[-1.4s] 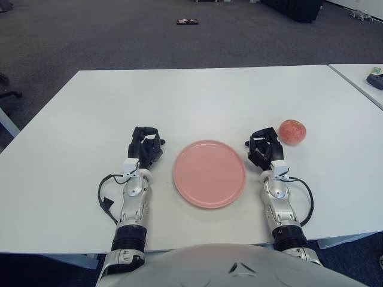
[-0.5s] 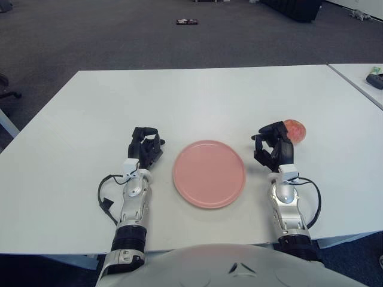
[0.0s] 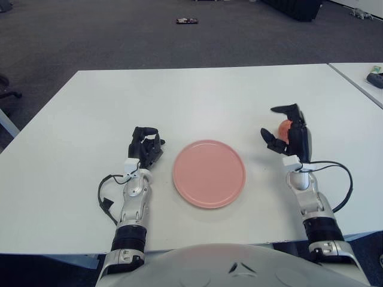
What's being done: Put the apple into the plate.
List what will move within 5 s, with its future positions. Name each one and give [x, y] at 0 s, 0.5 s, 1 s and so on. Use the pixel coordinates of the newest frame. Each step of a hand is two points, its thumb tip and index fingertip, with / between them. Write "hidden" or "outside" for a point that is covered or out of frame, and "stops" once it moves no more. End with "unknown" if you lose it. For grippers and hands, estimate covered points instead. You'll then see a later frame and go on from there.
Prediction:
right robot hand: [262, 129]/[271, 109] [263, 122]/[279, 93] [264, 114]/[288, 77] [265, 111]/[293, 69] [269, 116]/[294, 75] [268, 123]/[289, 87] [266, 128]/[283, 95] [264, 127]/[281, 97] [264, 126]/[280, 98] [264, 126]/[279, 100] [265, 129]/[278, 104]

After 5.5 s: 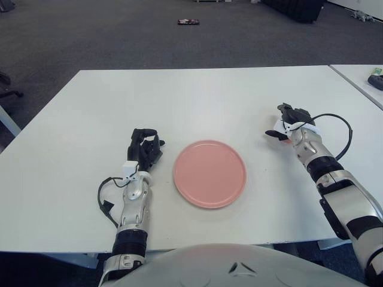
red apple: [292, 132] hidden hidden hidden [289, 136] [285, 135] [285, 147] [300, 164] [320, 172] [339, 175] [352, 173]
right robot hand: [265, 133]/[278, 107] [267, 132]/[278, 115] [269, 132]/[278, 124] [267, 134]/[276, 128] [266, 137]/[275, 130] [264, 133]/[273, 127] [266, 126]/[272, 121] [259, 123]/[264, 118] [252, 126]/[257, 120] [249, 130]/[253, 122] [249, 132]/[253, 120]

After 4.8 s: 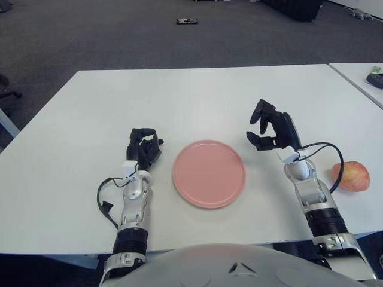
red apple: [351, 176] [355, 168] [359, 160] [364, 154] [360, 149] [358, 141] [370, 141] hidden hidden hidden hidden
right robot hand: [247, 132]/[251, 123] [252, 132]/[256, 116] [256, 131]/[261, 109] [257, 138]/[262, 105] [263, 140]/[278, 97] [279, 143]/[309, 99] [296, 139]/[337, 101] [320, 138]/[367, 106] [321, 127]/[369, 100] [329, 123]/[378, 100] [340, 123]/[382, 105]

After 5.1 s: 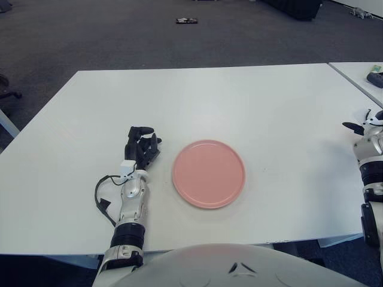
right robot hand: [342, 124]/[382, 106] [349, 133]/[382, 115] [348, 146]/[382, 126] [347, 147]/[382, 128] [345, 147]/[382, 129] [344, 142]/[382, 124] [344, 132]/[382, 115] [345, 125]/[382, 108] [342, 126]/[382, 108] [340, 128]/[381, 111] [337, 132]/[377, 115]

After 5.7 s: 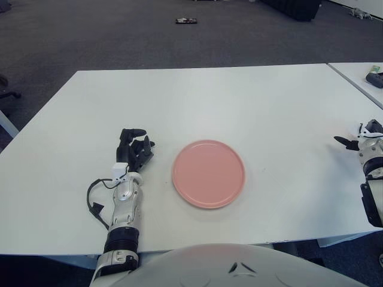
red apple: hidden hidden hidden hidden hidden hidden [355, 150] [357, 152] [358, 154] [358, 155] [359, 159]
right robot hand: [334, 138]/[372, 120] [336, 136]/[370, 123] [339, 134]/[368, 126] [341, 131]/[366, 128] [344, 129]/[365, 127] [345, 127]/[361, 124] [343, 122]/[354, 120] [345, 112]/[351, 111] [347, 98]/[353, 95] [343, 89]/[348, 84] [334, 92]/[340, 83]

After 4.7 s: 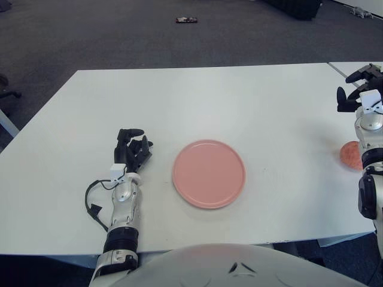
red apple: [357, 155] [360, 162] [356, 157] [359, 160] [356, 158] [355, 158] [352, 155] [349, 151] [343, 147] stops
right robot hand: [339, 87]/[345, 81] [330, 96]/[337, 84] [343, 124]/[357, 90] [345, 148]/[360, 108] [345, 161]/[356, 119] [344, 171]/[352, 131] [335, 168]/[344, 131] [325, 161]/[335, 127] [316, 154]/[324, 124] [316, 151]/[323, 128] [318, 151]/[324, 134]

